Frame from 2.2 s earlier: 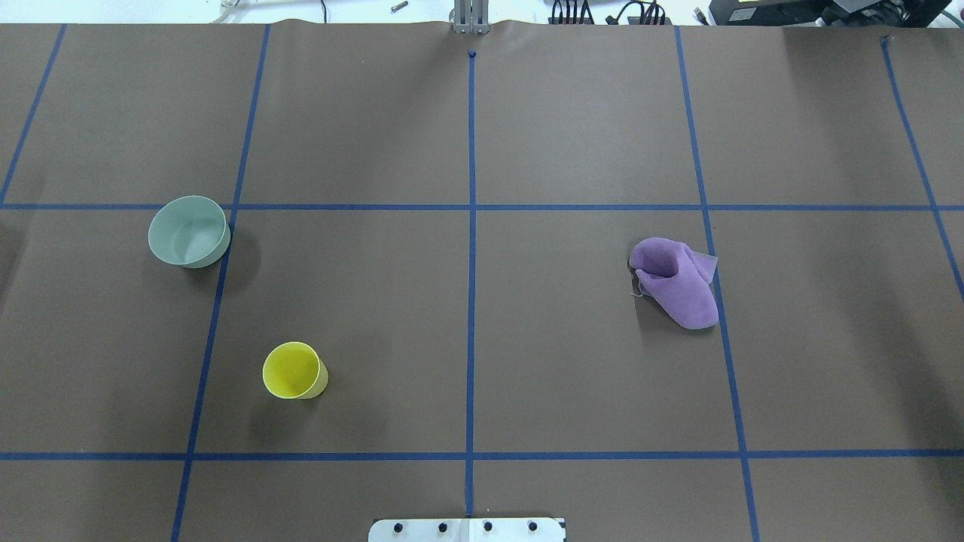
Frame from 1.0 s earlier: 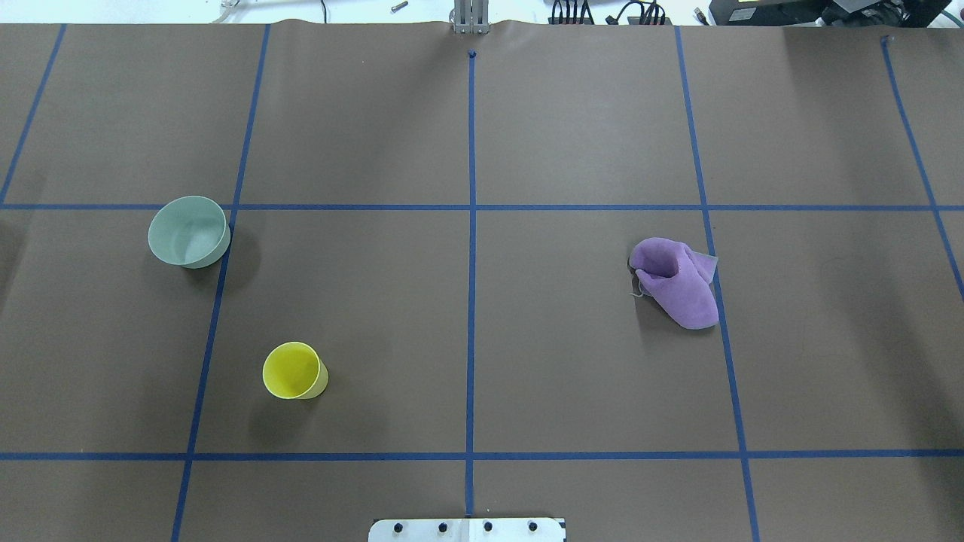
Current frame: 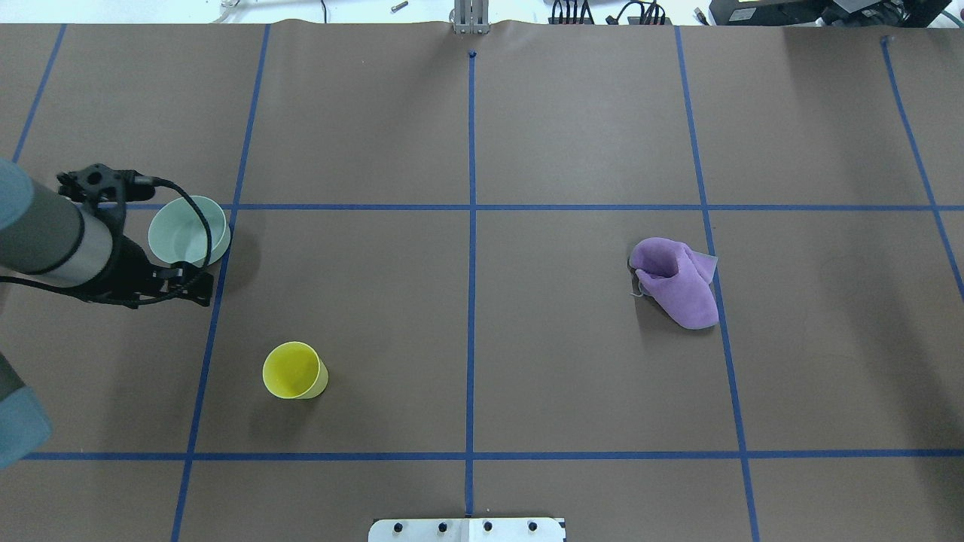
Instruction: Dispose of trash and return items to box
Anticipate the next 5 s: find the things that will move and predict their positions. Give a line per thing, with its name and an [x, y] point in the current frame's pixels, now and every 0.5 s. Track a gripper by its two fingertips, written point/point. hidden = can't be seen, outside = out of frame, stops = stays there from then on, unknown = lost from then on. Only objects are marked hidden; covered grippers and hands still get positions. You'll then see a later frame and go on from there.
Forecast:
yellow cup: [295, 370] [295, 370] [295, 370] [295, 370] [289, 357] [242, 280] [69, 208] hidden hidden hidden hidden
robot's left gripper: [147, 305]/[212, 304] [207, 349]/[270, 347] [234, 358]/[294, 357] [245, 364]/[290, 363] [273, 366]/[276, 366] [223, 291]/[225, 291] [34, 203]/[36, 203] outside outside outside outside

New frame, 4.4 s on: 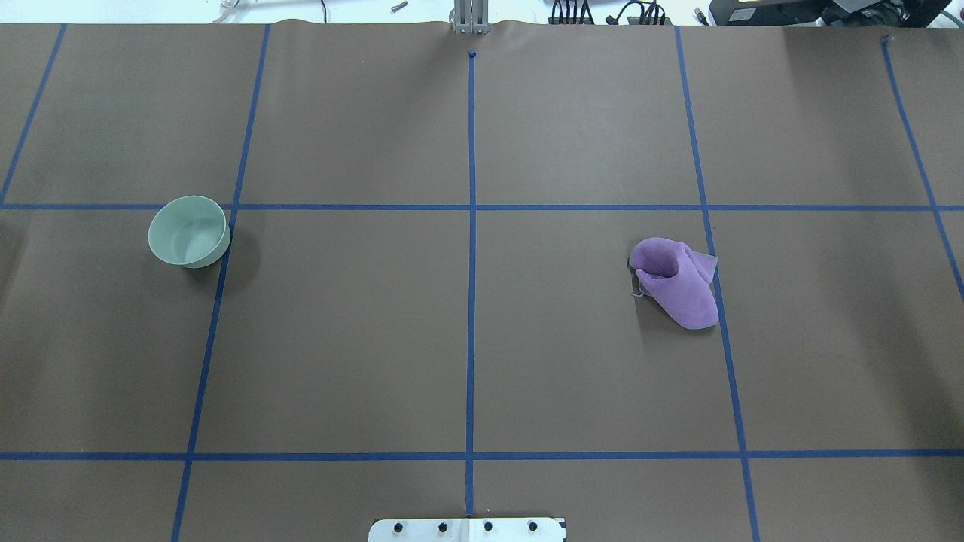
purple cloth: [675, 282] [675, 282] [675, 282] [675, 282] [675, 282] [675, 282] [675, 282] [675, 282] [675, 282] [674, 282] [690, 261]
robot's left gripper: outside outside outside outside outside outside [12, 207]/[66, 203] [24, 212]/[77, 208] [25, 212]/[77, 208] [22, 215]/[75, 210] [31, 222]/[85, 219]
robot's right gripper: outside outside outside outside outside outside [885, 253]/[937, 247] [711, 250]/[762, 245] [648, 280]/[699, 275] [654, 288]/[676, 286] [691, 244]/[693, 243]

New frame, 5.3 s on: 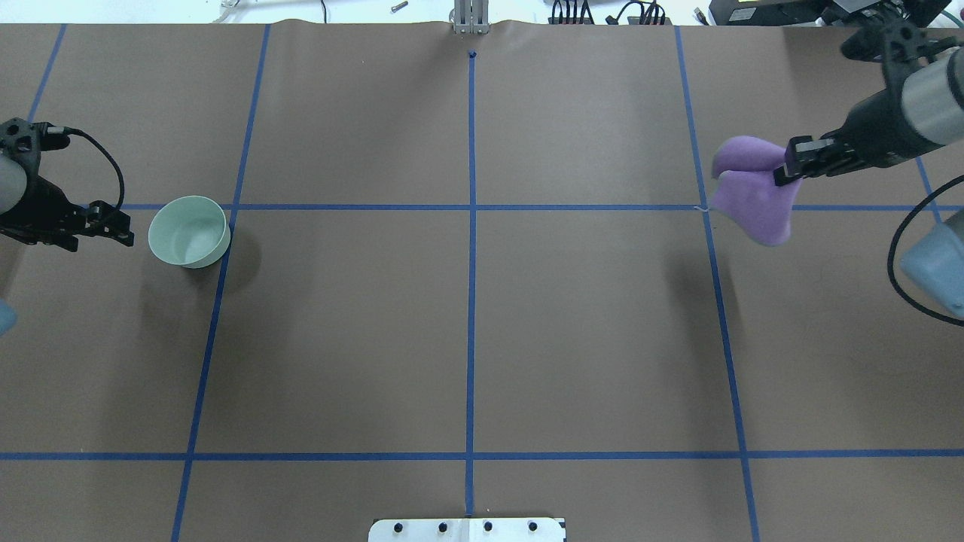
pale green bowl: [190, 232] [190, 232] [190, 232] [195, 234] [173, 209] [76, 152] hidden hidden hidden hidden hidden
purple cloth: [756, 188] [889, 204] hidden hidden hidden hidden hidden hidden hidden hidden hidden
robot's left gripper: [72, 242]/[124, 238] [104, 244]/[153, 240] [126, 241]/[164, 237] [165, 246]/[167, 246] [158, 219]/[160, 219] [39, 153]/[41, 153] outside outside outside outside outside
robot's right gripper: [759, 192]/[762, 192] [923, 200]/[926, 200] outside outside outside outside outside outside outside stops

